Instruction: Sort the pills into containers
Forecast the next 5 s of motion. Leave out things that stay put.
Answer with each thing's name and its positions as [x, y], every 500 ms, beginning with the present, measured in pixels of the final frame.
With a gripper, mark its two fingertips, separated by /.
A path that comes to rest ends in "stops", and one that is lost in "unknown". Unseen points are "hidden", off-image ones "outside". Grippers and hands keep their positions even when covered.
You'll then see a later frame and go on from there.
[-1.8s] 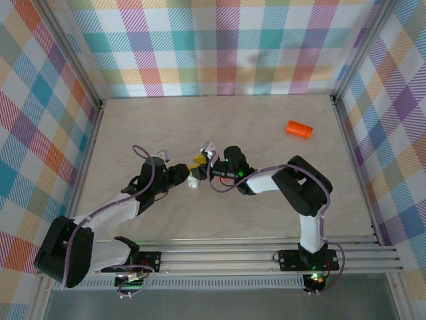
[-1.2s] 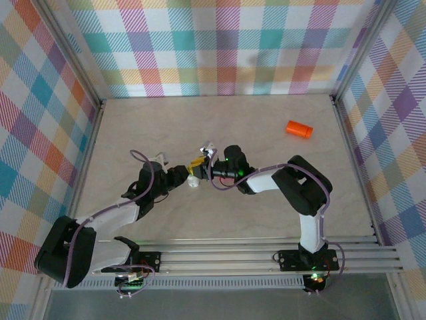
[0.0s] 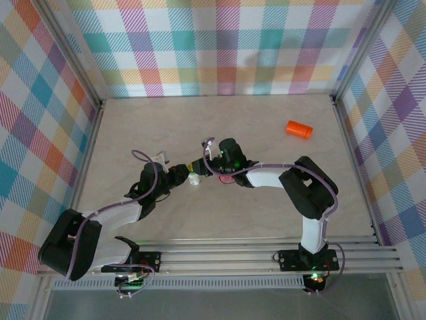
white pill bottle with green cap: [194, 175] [194, 175] [195, 175] [195, 176] [194, 175] hidden hidden [254, 114] stops
robot's left gripper: [185, 170]/[188, 168] [174, 176]/[180, 173] [155, 174]/[168, 169] [146, 177]/[163, 171] [142, 183]/[159, 177] [144, 182]/[161, 176] [147, 182]/[164, 177] [149, 182]/[166, 177] [152, 182]/[168, 176] [168, 176]/[182, 171] [196, 159]/[208, 155]
robot's right gripper: [192, 165]/[195, 163] [193, 163]/[201, 160] [186, 170]/[200, 161] [186, 178]/[198, 168] [191, 169]/[199, 163] [237, 110]/[246, 106] [243, 114]/[252, 110] [249, 115]/[258, 112] [246, 113]/[261, 109] [256, 127]/[273, 125] [245, 168]/[259, 167]

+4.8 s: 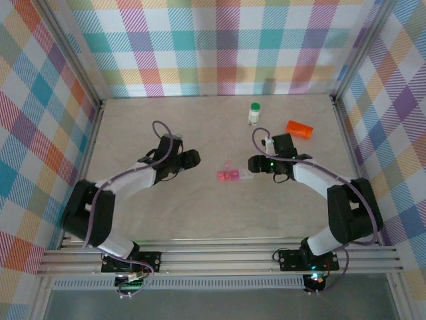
robot's left gripper: [185, 162]/[197, 158] [209, 157]/[220, 154] [214, 162]/[224, 161] [218, 168]/[229, 167] [218, 174]/[229, 174] [223, 179]/[231, 179] [227, 178]/[232, 178] [229, 178]/[232, 177] [228, 177]/[232, 177] [226, 173]/[228, 173] [227, 171]/[228, 171]
robot's right gripper: [251, 164]/[265, 163] [242, 171]/[255, 169] [241, 173]/[254, 172] [241, 173]/[253, 172] [241, 172]/[252, 171] [240, 172]/[251, 172] [244, 167]/[254, 168] [236, 181]/[241, 182] [234, 181]/[237, 183] [233, 177]/[234, 178] [234, 174]/[236, 174]

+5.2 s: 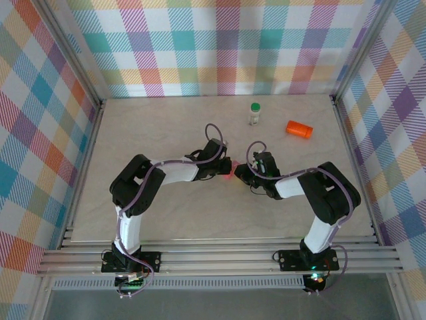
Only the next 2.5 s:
robot's left gripper: [228, 169]/[229, 169] [226, 167]/[230, 168] [182, 146]/[197, 149] [112, 179]/[134, 171] [131, 165]/[153, 161] [135, 160]/[158, 158]
robot's right gripper: [235, 172]/[237, 173] [242, 173]/[246, 176] [263, 153]/[284, 155] [287, 167]/[310, 170] [291, 152]/[314, 157] [278, 158]/[300, 157]

